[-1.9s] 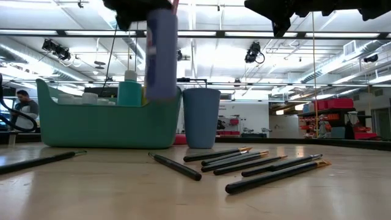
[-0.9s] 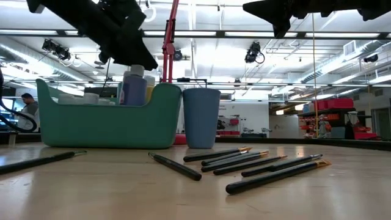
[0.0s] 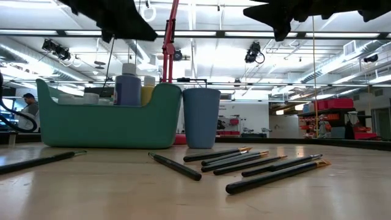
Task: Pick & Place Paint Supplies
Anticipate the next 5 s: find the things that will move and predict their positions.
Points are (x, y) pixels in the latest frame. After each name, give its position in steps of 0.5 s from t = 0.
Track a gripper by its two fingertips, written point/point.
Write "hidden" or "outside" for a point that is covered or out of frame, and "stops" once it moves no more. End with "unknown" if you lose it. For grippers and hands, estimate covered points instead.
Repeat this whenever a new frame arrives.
blue plastic cup: (201, 117) (201, 117) (201, 117) (201, 117) (201, 117) (201, 117) (201, 117) (201, 117) (201, 117) (202, 119) (220, 128)
thin black paintbrush: hidden hidden hidden hidden hidden hidden hidden hidden (222, 147) (224, 147) (230, 148)
robot's left gripper: (155, 37)/(157, 35) (159, 14)/(158, 8) stops
robot's right gripper: outside/(244, 11) outside/(244, 7) outside/(244, 7) outside/(244, 7) outside/(243, 0) (252, 49)/(244, 53) (245, 121)/(238, 122) (242, 145)/(235, 143) (243, 152)/(238, 151) (243, 155)/(243, 155) (250, 143)/(250, 143)

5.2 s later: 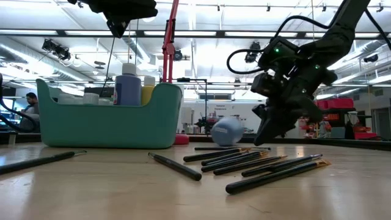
blue plastic cup: (227, 131) (258, 132) (293, 131) (342, 131) (364, 132) (366, 131) (362, 130) (355, 131) (354, 131) (346, 131) (325, 128)
black paintbrush: (249, 164) (249, 164) (249, 164) (249, 164) (249, 164) (249, 164) (249, 164) (249, 164) (249, 164) (247, 164) (237, 162)
black paintbrush: (274, 166) (274, 166) (274, 166) (274, 166) (273, 166) (272, 166) (272, 166) (272, 166) (272, 166) (269, 166) (254, 166)
black paintbrush: (292, 163) (292, 163) (292, 163) (292, 163) (293, 163) (294, 163) (294, 163) (294, 163) (294, 163) (288, 163) (263, 166)
black paintbrush: (299, 161) (299, 161) (299, 161) (299, 161) (301, 161) (302, 161) (302, 161) (302, 161) (302, 161) (296, 161) (274, 162)
robot's left gripper: (158, 13)/(157, 7) (159, 12)/(158, 6) (159, 12)/(158, 6) (159, 13)/(158, 6) (159, 14)/(158, 7) (165, 27)/(164, 22) (167, 25)/(167, 18) stops
robot's right gripper: (254, 143)/(254, 143) (254, 99)/(253, 100) (290, 106)/(296, 110) (329, 123)/(341, 126) (296, 90)/(297, 103) (324, 89)/(318, 103) (327, 98)/(315, 108) (320, 97)/(309, 105) (372, 73)/(365, 88) (373, 102)/(365, 122) (339, 94)/(339, 95)

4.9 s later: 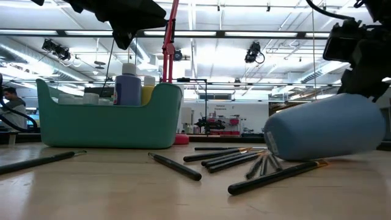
blue plastic cup: (325, 128) (324, 129) (323, 130) (328, 130) (336, 130) (338, 130) (331, 132) (314, 108) (286, 45) (270, 44) (284, 68)
wide flat paintbrush: (278, 176) (279, 176) (280, 177) (279, 176) (277, 174) (280, 173) (289, 173) (295, 174) stops
black paintbrush: (233, 159) (234, 159) (234, 159) (234, 159) (234, 159) (234, 159) (234, 159) (231, 159) (224, 158) stops
black paintbrush: (237, 162) (238, 162) (238, 163) (238, 163) (238, 163) (238, 162) (237, 162) (234, 162) (226, 161) stops
black paintbrush: (255, 166) (251, 166) (246, 166) (246, 166) (246, 166) (246, 165) (246, 165) (243, 165) (238, 165) stops
black paintbrush: (264, 166) (261, 166) (259, 166) (259, 166) (258, 165) (255, 165) (252, 165) (251, 165) stops
black paintbrush: (274, 162) (271, 162) (268, 162) (268, 162) (268, 161) (268, 161) (268, 161) (264, 161) (256, 161) stops
robot's right gripper: (344, 93)/(341, 99) (324, 70)/(323, 74) (327, 71)/(325, 75) (367, 59)/(349, 86) (351, 93)/(344, 110) (339, 92)/(331, 113) (336, 95)/(327, 115) (340, 116)/(336, 123) (327, 36)/(327, 37) (294, 36)/(294, 37) (337, 84)/(336, 84)

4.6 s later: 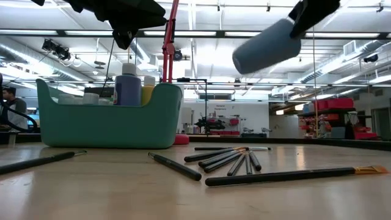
blue plastic cup: (268, 47) (289, 73) (309, 99) (326, 119) stops
robot's left gripper: (167, 23)/(167, 15) (167, 23)/(167, 15) (167, 23)/(167, 15) (167, 23)/(167, 15) outside outside outside outside outside stops
robot's right gripper: (291, 38)/(291, 38) (344, 91)/(343, 91) (341, 94)/(337, 95) (326, 81)/(320, 83) (297, 31)/(293, 34) outside outside (353, 46)/(302, 65) (341, 120)/(308, 128) (350, 179)/(310, 177) (336, 202)/(332, 201)

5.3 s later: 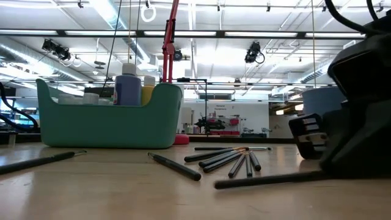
wide flat paintbrush: (307, 177) (339, 92) (351, 21) (344, 54) (336, 87) (333, 110) stops
robot's right gripper: (341, 192)/(336, 191) (347, 93)/(345, 94) (356, 16)/(354, 17) (354, 41)/(353, 41) (347, 75)/(344, 75) (332, 82)/(328, 81) (275, 18)/(268, 25) (238, 92)/(232, 93) (247, 145)/(245, 142) (254, 153)/(251, 151) (255, 151)/(255, 151)

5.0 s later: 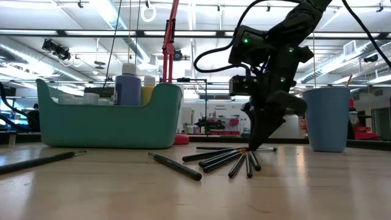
thin black paintbrush: (236, 149) (239, 149) (242, 149) (244, 149) (253, 151) (254, 151) (254, 151) (254, 151) (257, 150) (268, 111) (284, 57)
black paintbrush: (214, 154) (213, 154) (211, 154) (210, 153) (206, 153) stops
black paintbrush: (221, 157) (221, 157) (221, 157) (221, 157) (212, 157) stops
robot's right gripper: (255, 151)/(255, 151) (260, 135)/(260, 135) (245, 136)/(244, 135) (259, 151)/(259, 151) (273, 157)/(273, 156) (280, 165)/(282, 164) (281, 163)/(281, 161) (272, 164)/(273, 162) (272, 163)/(272, 163) (266, 109)/(266, 109) (294, 51)/(294, 51)

